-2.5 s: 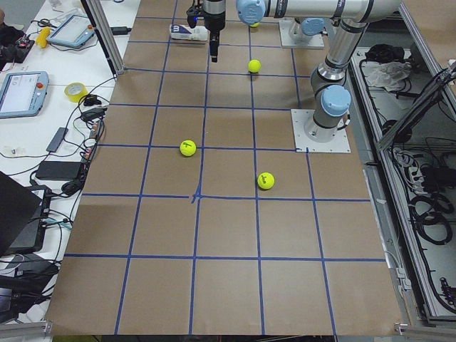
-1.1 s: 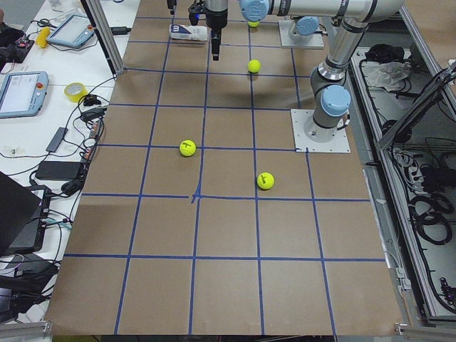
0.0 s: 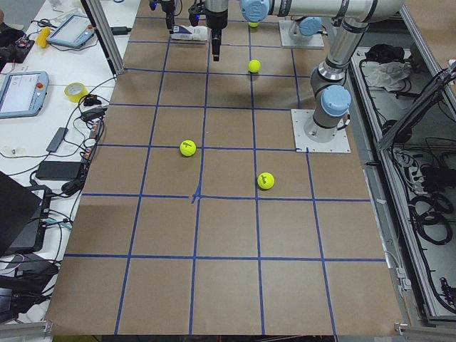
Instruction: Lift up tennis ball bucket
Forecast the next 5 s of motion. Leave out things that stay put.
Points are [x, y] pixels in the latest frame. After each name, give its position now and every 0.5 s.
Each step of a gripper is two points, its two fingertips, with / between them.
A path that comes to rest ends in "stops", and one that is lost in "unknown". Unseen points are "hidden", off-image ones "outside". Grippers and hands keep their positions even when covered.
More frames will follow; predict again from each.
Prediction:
white tennis ball can: [189, 33] [189, 33] [188, 35] [188, 37] [188, 41] [192, 53] [194, 64] [194, 72] stops
robot's left gripper: [217, 62]/[217, 48] [217, 63]/[218, 49] [217, 64]/[217, 50] [216, 66]/[215, 51] [215, 67]/[213, 52] [214, 68]/[212, 53] [214, 68]/[212, 53] [214, 68]/[212, 53] [213, 67]/[211, 51] [207, 72]/[205, 54] [194, 83]/[192, 65]
robot's right gripper: [172, 36]/[174, 27] [176, 40]/[177, 32] [175, 41]/[176, 34] [173, 41]/[174, 35] [177, 51]/[174, 46] [192, 69]/[184, 64] [196, 78]/[185, 74] [199, 79]/[184, 74] [198, 52]/[183, 48] [210, 10]/[197, 6] outside

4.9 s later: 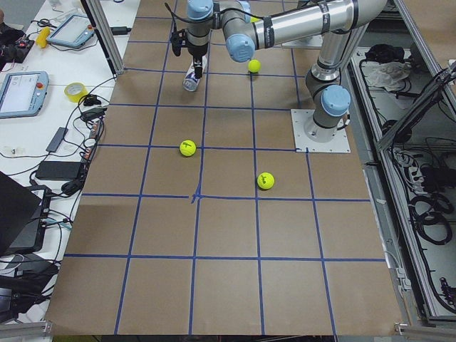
white tennis ball can: [194, 74] [194, 74] [194, 74] [194, 74] [194, 74] [195, 71] [190, 70] [183, 71] [175, 76] stops
robot's left gripper: [197, 80]/[195, 62] [189, 88]/[187, 70] [189, 91]/[188, 74] [190, 90]/[190, 73] [192, 84]/[193, 68] [193, 79]/[193, 67] [185, 71]/[185, 68] [172, 63]/[172, 62] [163, 63]/[163, 62] [161, 58]/[161, 57] [168, 57]/[168, 56]

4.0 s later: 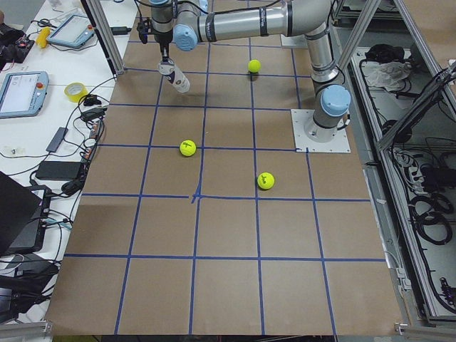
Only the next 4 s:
robot's left gripper: [163, 63]/[163, 62] [161, 58]/[162, 57] [168, 57]/[168, 56] [172, 55]/[173, 54] [174, 53]/[176, 47] [177, 44]/[180, 33] [183, 53]/[186, 40] [200, 65]/[202, 51] [204, 63]/[206, 49]

